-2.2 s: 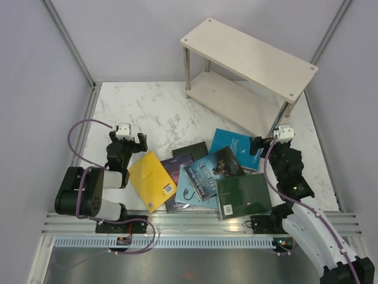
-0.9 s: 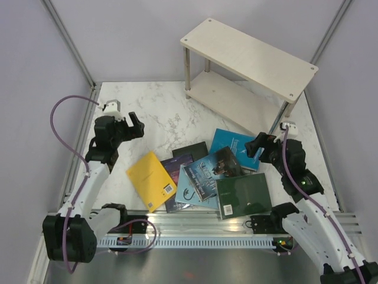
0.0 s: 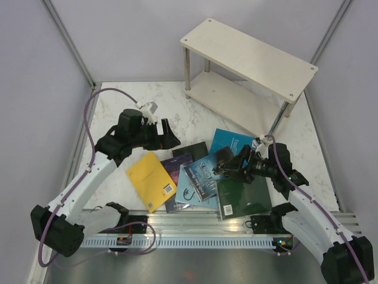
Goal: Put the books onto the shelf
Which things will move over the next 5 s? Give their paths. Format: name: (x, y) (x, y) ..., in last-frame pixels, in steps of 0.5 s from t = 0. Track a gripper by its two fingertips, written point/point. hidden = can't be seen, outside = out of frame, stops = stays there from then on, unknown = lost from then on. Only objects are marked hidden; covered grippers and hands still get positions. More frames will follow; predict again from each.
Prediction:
yellow book: (152, 181) (152, 181) (152, 181) (151, 181) (144, 182) (145, 167) (165, 141) (180, 130) (192, 131) (196, 127) (224, 82)
robot's left gripper: (162, 143)/(178, 142) (147, 147)/(167, 143) (140, 152)/(160, 151) (141, 157)/(159, 158) (143, 164)/(146, 164) (145, 153)/(146, 153) (155, 124)/(156, 124) (163, 107)/(163, 107) (170, 112)/(170, 112) (171, 113)/(171, 110) (163, 104)/(166, 95)
robot's right gripper: (221, 167)/(229, 176) (221, 154)/(229, 160) (220, 157)/(230, 163) (217, 161)/(228, 165) (215, 162)/(226, 164) (213, 159)/(225, 162) (208, 143)/(219, 146) (205, 133)/(214, 138) (205, 135)/(205, 141) (208, 136)/(208, 136) (232, 92)/(232, 93)

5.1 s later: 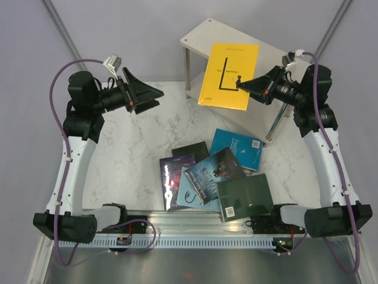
yellow book: (229, 76) (269, 64) (285, 63) (283, 69) stops
light blue swan book: (201, 189) (201, 189) (201, 189) (201, 189) (201, 189) (201, 189) (201, 189) (204, 188) (199, 176) (192, 159) (179, 130)
purple galaxy book: (180, 182) (180, 182) (180, 182) (180, 182) (180, 182) (180, 182) (180, 182) (181, 184) (176, 183) (171, 182) (168, 182)
black book: (194, 167) (194, 167) (194, 167) (194, 167) (194, 167) (194, 167) (194, 167) (194, 167) (189, 167) (183, 167) (180, 166)
dark blue illustrated book: (216, 175) (216, 175) (216, 175) (216, 175) (216, 175) (216, 175) (216, 175) (218, 176) (219, 182) (219, 190) (219, 193)
dark green book: (245, 197) (245, 197) (245, 197) (245, 197) (245, 197) (245, 197) (245, 197) (246, 198) (250, 200) (254, 203) (256, 204)
robot's left gripper: (159, 102)/(163, 93) (148, 117)/(158, 107) (146, 126)/(158, 117) (146, 129)/(158, 120) (145, 141)/(159, 131) (167, 165)/(182, 160) (172, 195)/(186, 191) (189, 200)/(191, 199) (183, 179)/(185, 179) (174, 165)/(176, 166) (166, 150)/(168, 150)
robot's right gripper: (240, 86)/(240, 87) (289, 65)/(290, 66) (291, 67)/(292, 68) (295, 71)/(309, 88) (275, 80)/(296, 91) (220, 156)/(238, 158) (219, 165)/(237, 167) (218, 167)/(236, 168) (215, 159)/(233, 160) (203, 140)/(217, 138) (205, 116)/(217, 120)

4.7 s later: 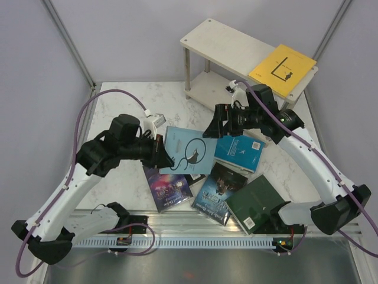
light blue swan book: (188, 151) (171, 111) (168, 84) (174, 84) (215, 79) (256, 74) (291, 69) (291, 69) (286, 70) (289, 72) (286, 70)
robot's left gripper: (172, 163)/(173, 163) (167, 131)/(168, 130) (167, 107)/(168, 106) (164, 107)/(164, 106) (153, 113)/(157, 102) (144, 122)/(156, 114) (150, 123)/(165, 116) (152, 124)/(167, 119) (159, 122)/(175, 118) (163, 121)/(180, 117) (163, 122)/(180, 118)
robot's right gripper: (204, 135)/(218, 133) (201, 109)/(209, 118) (193, 92)/(194, 107) (174, 90)/(174, 91) (226, 45)/(226, 47) (313, 45)/(313, 47) (299, 71)/(299, 73) (298, 71)/(298, 74) (298, 68)/(306, 85) (304, 82)/(306, 86) (302, 83)/(303, 85)

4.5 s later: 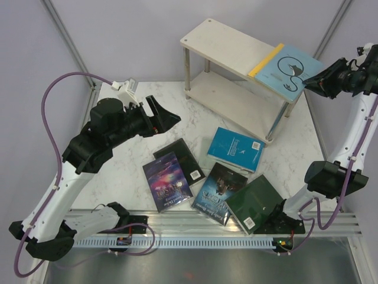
light blue swan book: (289, 72) (286, 70) (283, 67) (280, 66) (276, 64) stops
purple galaxy book: (168, 182) (168, 182) (168, 182) (168, 182) (168, 182) (168, 182) (168, 182) (168, 182) (170, 180) (173, 177) (174, 169)
robot's left gripper: (163, 122)/(180, 117) (164, 122)/(180, 118) (165, 121)/(182, 117) (167, 119)/(184, 115) (167, 119)/(184, 115) (160, 125)/(178, 119) (148, 161)/(165, 150) (150, 189)/(164, 177) (152, 191)/(165, 178) (160, 186)/(171, 173) (157, 177)/(168, 165)
robot's right gripper: (304, 83)/(306, 86) (301, 82)/(302, 84) (299, 77)/(300, 80) (297, 72)/(298, 75) (294, 67)/(296, 73) (289, 54)/(296, 63) (181, 147)/(191, 146) (178, 164)/(187, 163) (180, 170)/(188, 170) (181, 175)/(185, 176) (180, 170)/(183, 170)

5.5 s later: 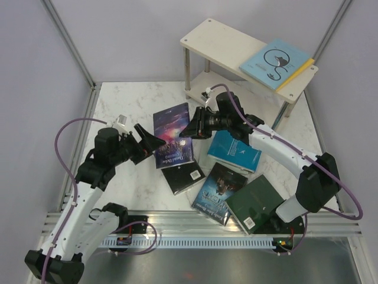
purple galaxy book: (173, 135) (177, 126) (177, 117) (174, 116) (170, 112) (165, 107) (165, 100) (166, 76) (184, 28) (207, 38) (215, 43)
robot's left gripper: (153, 152)/(164, 142) (155, 149)/(166, 139) (156, 142)/(163, 130) (158, 133)/(160, 120) (160, 123)/(161, 113) (161, 122)/(162, 115) (163, 112)/(163, 109) (160, 87)/(162, 84) (179, 33)/(180, 29) (207, 46)/(207, 43) (204, 53)/(207, 42)
robot's right gripper: (181, 135)/(183, 136) (185, 126)/(186, 128) (187, 118)/(186, 121) (186, 115)/(186, 118) (177, 112)/(176, 115) (172, 110)/(172, 113) (173, 105)/(173, 110) (188, 88)/(191, 99) (214, 89)/(219, 97) (221, 92)/(227, 101) (225, 93)/(232, 102)

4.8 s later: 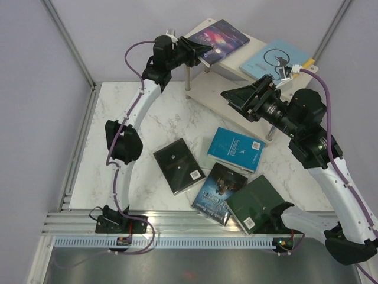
purple galaxy book: (217, 42) (212, 45) (210, 46) (208, 46) (212, 43) (216, 40) stops
robot's left gripper: (210, 51)/(211, 47) (199, 58)/(201, 46) (195, 61)/(197, 50) (194, 62)/(195, 59) (194, 56)/(195, 54) (204, 52)/(204, 50) (203, 59)/(205, 47) (184, 73)/(189, 57) (162, 125)/(170, 112) (155, 158)/(164, 147) (147, 174)/(156, 163)
robot's right gripper: (223, 92)/(230, 101) (226, 96)/(233, 105) (224, 100)/(232, 109) (225, 102)/(232, 111) (225, 103)/(232, 112) (226, 104)/(234, 113) (225, 104)/(234, 113) (222, 107)/(231, 114) (195, 143)/(209, 147) (189, 152)/(203, 154) (182, 152)/(193, 154)

